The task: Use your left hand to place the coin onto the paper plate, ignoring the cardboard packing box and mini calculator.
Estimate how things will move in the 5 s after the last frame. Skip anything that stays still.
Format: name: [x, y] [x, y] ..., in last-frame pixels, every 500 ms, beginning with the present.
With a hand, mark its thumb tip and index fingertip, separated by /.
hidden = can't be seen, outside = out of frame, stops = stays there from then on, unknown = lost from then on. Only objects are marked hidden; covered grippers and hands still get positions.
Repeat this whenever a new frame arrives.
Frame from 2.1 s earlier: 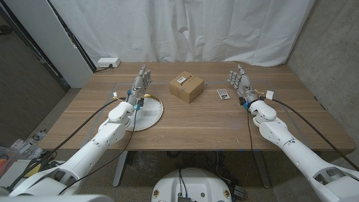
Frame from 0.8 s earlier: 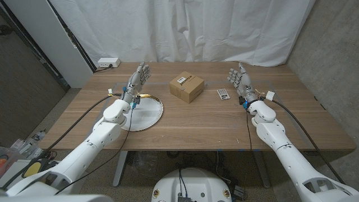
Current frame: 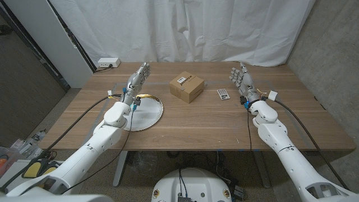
left hand: [146, 63]/[149, 65] [150, 65]/[149, 63] [152, 66]/[153, 64] [155, 68]/[153, 63] [157, 71]/[154, 63] [160, 74]/[156, 65] [162, 76]/[158, 65] [162, 77]/[160, 66] [163, 79]/[161, 67] stops
right hand: [241, 62]/[232, 68] [241, 61]/[233, 67] [243, 60]/[234, 66] [244, 59]/[235, 65] [244, 58]/[236, 64] [245, 58]/[236, 64] [245, 58]/[237, 64] [247, 58]/[238, 65] [248, 58]/[239, 65] [250, 57]/[239, 64] [251, 56]/[240, 63]

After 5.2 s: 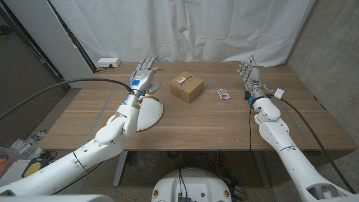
left hand: [162, 81]/[163, 70] [162, 83]/[164, 71] [165, 84]/[168, 74] [167, 86]/[170, 78] [169, 88]/[173, 80] [171, 90]/[176, 83] [170, 91]/[175, 84] [171, 92]/[174, 84] [172, 92]/[175, 85] [174, 92]/[178, 85] [176, 92]/[180, 85]

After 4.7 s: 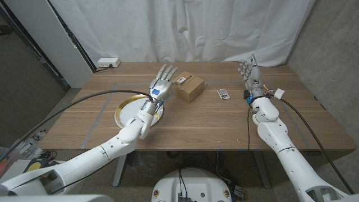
right hand: [252, 54]/[241, 63] [257, 55]/[245, 63] [261, 55]/[249, 62] [262, 55]/[250, 62] [261, 55]/[249, 63] [260, 54]/[248, 63] [260, 54]/[248, 63] [261, 55]/[249, 63] stops

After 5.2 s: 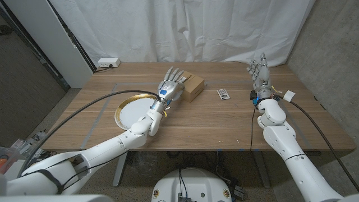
small silver coin: [183, 89] [184, 89] [184, 88] [185, 88] [185, 86] [185, 83] [184, 82] [182, 81] [177, 81] [174, 81] [171, 82]
left hand: [182, 90]/[184, 88] [183, 90]/[184, 88] [183, 89]/[185, 87] [184, 89]/[185, 87] [185, 87]/[186, 85] [185, 84]/[185, 82] [184, 83]/[184, 81] [181, 82]/[182, 80] [177, 82]/[178, 80] [173, 82]/[174, 80] [170, 83]/[171, 81]
right hand: [263, 53]/[251, 61] [263, 52]/[251, 60] [262, 50]/[250, 58] [262, 48]/[250, 56] [263, 46]/[251, 54] [266, 45]/[253, 53] [268, 45]/[255, 53] [270, 46]/[256, 54] [271, 48]/[257, 54] [273, 48]/[257, 54] [275, 49]/[258, 54]

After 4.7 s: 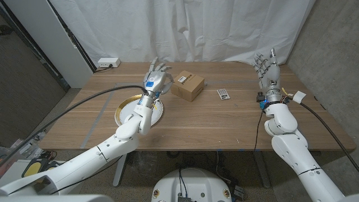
small silver coin: [172, 81] [169, 82] [165, 83] [161, 84] [157, 85] [153, 85] [149, 86] [146, 85] [143, 86] [142, 87] [142, 89]
left hand: [172, 82]/[173, 80] [169, 83]/[170, 81] [164, 84]/[165, 82] [161, 85]/[161, 83] [157, 86]/[157, 84] [152, 87]/[153, 84] [148, 87]/[149, 85] [145, 87]/[146, 84] [143, 87]/[143, 84] [142, 88]/[142, 86] [142, 90]/[142, 88]

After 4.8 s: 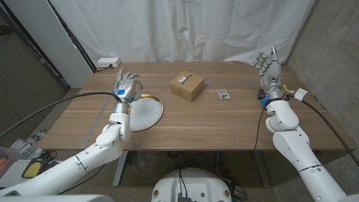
small silver coin: [142, 89] [143, 90] [143, 92] [142, 95] [142, 98] [144, 100] [145, 102] stops
left hand: [142, 90]/[142, 88] [142, 92]/[143, 89] [142, 93]/[143, 91] [142, 96]/[142, 94] [142, 99]/[142, 97] [143, 101]/[144, 99] [144, 103]/[145, 101] [145, 104]/[146, 102] stops

